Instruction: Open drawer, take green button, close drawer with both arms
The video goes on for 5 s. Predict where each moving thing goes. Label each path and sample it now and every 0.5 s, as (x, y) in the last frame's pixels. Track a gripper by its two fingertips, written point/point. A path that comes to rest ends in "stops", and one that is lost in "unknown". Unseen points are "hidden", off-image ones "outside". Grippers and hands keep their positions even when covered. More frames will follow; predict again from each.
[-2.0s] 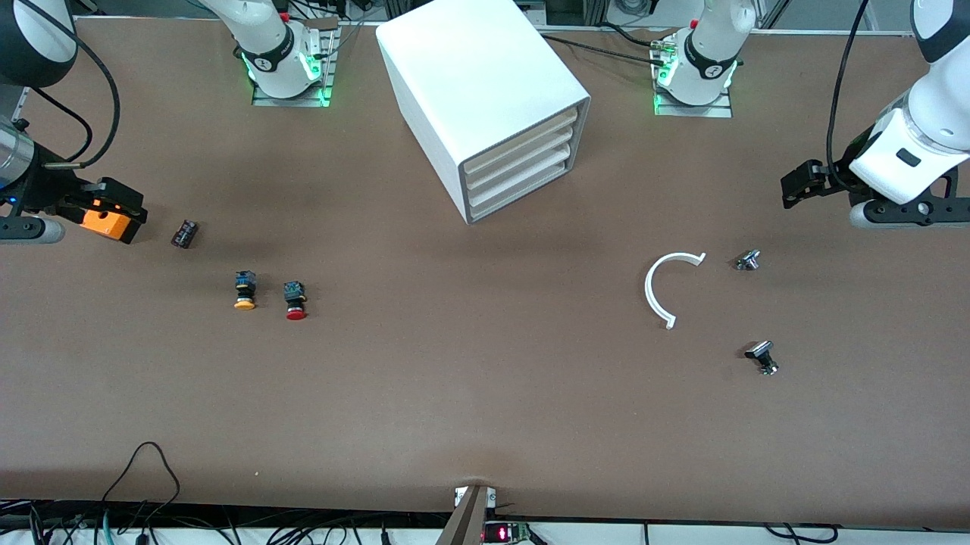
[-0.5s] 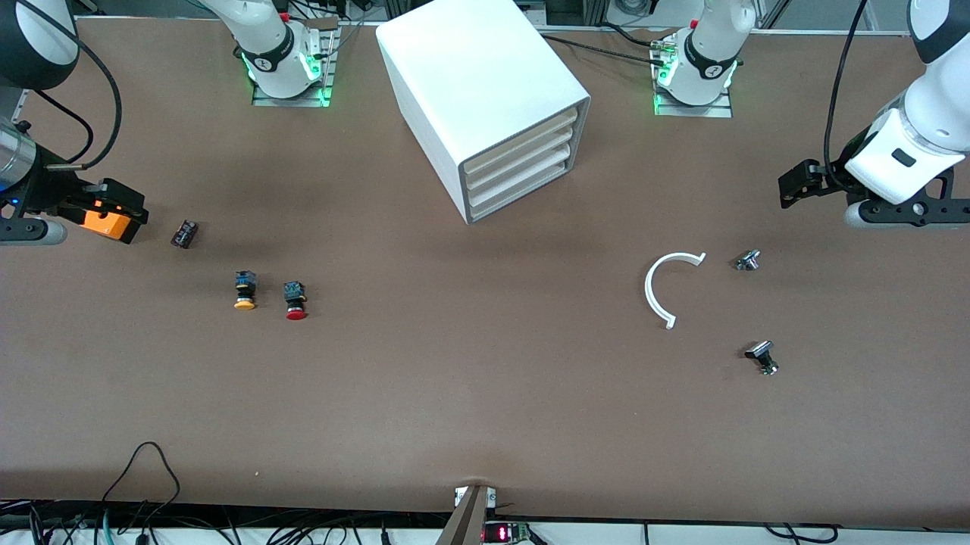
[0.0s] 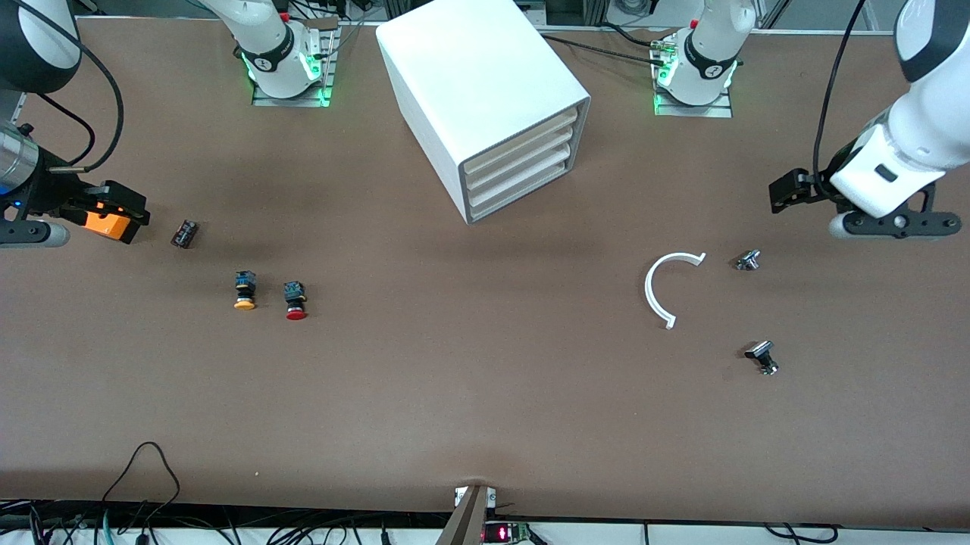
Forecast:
white drawer: (493, 154) (493, 154) (493, 154) (493, 154) (493, 154) (493, 154) (517, 179) (544, 207) stops
robot's left gripper: (775, 208)/(835, 208) (732, 209)/(782, 211) (643, 208)/(678, 209) (567, 194)/(591, 201) (541, 165)/(558, 178) (530, 161)/(535, 165) (561, 199)/(564, 201) (588, 235)/(592, 238) (606, 258)/(624, 266) (666, 269)/(692, 284) (788, 224)/(832, 252)
robot's right gripper: (88, 220)/(145, 220) (105, 242)/(160, 242) (129, 258)/(181, 257) (161, 264)/(214, 259) (204, 266)/(256, 256) (256, 276)/(306, 258) (335, 273)/(380, 245) (378, 265)/(412, 228) (437, 267)/(455, 222) (489, 263)/(498, 219) (524, 252)/(523, 212)

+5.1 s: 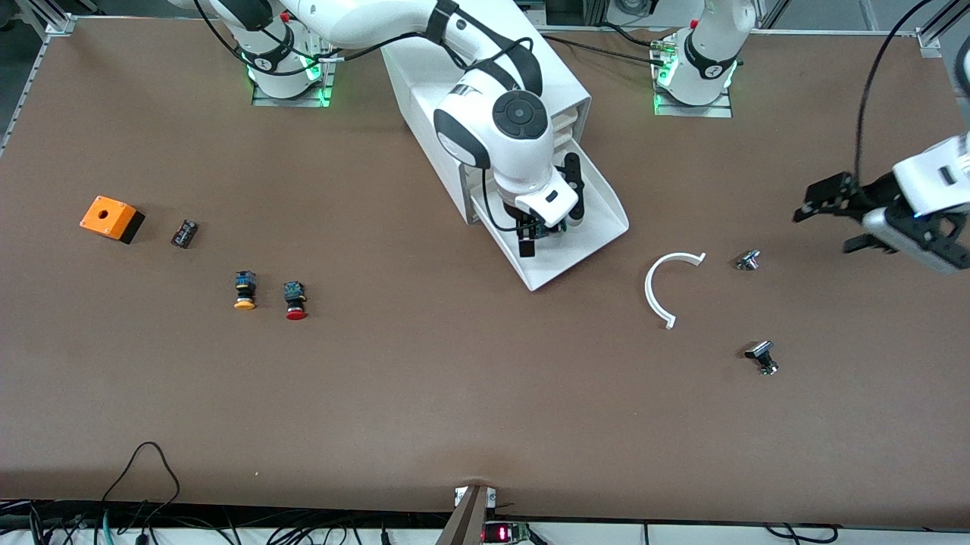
green button: (547, 227) hidden hidden (547, 227) hidden (547, 227) (553, 226) (542, 243) (512, 276) (439, 323) (366, 343)
robot's left gripper: (800, 217)/(846, 245) (832, 177)/(895, 196) (819, 178)/(882, 190) stops
robot's right gripper: (527, 250)/(525, 210) (528, 253)/(523, 214) (536, 255)/(530, 217) (541, 250)/(535, 212) (538, 253)/(532, 215) (539, 249)/(536, 227) (543, 244)/(540, 227) (554, 236)/(556, 218) (491, 286)/(500, 269) (417, 326)/(432, 312) (342, 334)/(361, 326)

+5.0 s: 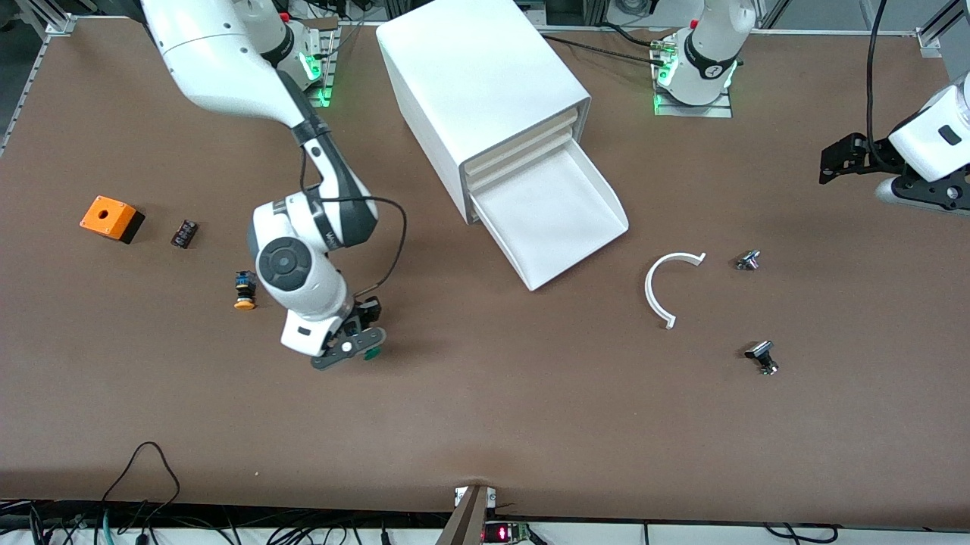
white drawer: (547, 213) (547, 213) (547, 213) (547, 213) (547, 213) (547, 213) (547, 213) (547, 213) (547, 213) (547, 213) (530, 195)
green button: (367, 344) (346, 317) (336, 312) stops
robot's left gripper: (824, 178)/(886, 189) (824, 178)/(886, 189) (824, 178)/(886, 189) (824, 179)/(886, 189) (827, 181)/(889, 192) (829, 187)/(891, 197) (810, 204)/(867, 215) (759, 240)/(807, 245) (644, 294)/(684, 283) (594, 299)/(626, 281) (551, 255)/(583, 238)
robot's right gripper: (344, 335)/(362, 327) (332, 307)/(350, 304) (308, 303)/(335, 301) (294, 307)/(336, 306) (277, 299)/(323, 299) (205, 291)/(256, 297) (108, 274)/(162, 279) (78, 246)/(134, 247) (75, 227)/(133, 227) stops

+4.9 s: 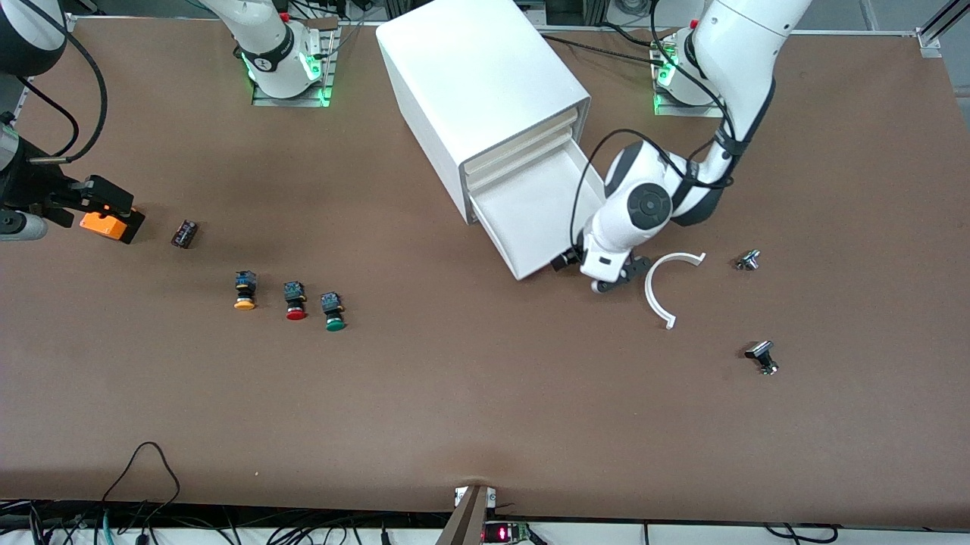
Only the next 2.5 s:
white drawer: (537, 203) (498, 160) (493, 154) stops
robot's left gripper: (560, 265)/(591, 248) (519, 214)/(552, 199) (509, 198)/(542, 184) (554, 241)/(585, 223) (684, 235)/(721, 224) (815, 179)/(873, 179)
robot's right gripper: (73, 222)/(132, 222) (73, 221)/(132, 221) (72, 219)/(131, 219) (77, 214)/(134, 214) (82, 202)/(139, 202) (85, 198)/(141, 198)

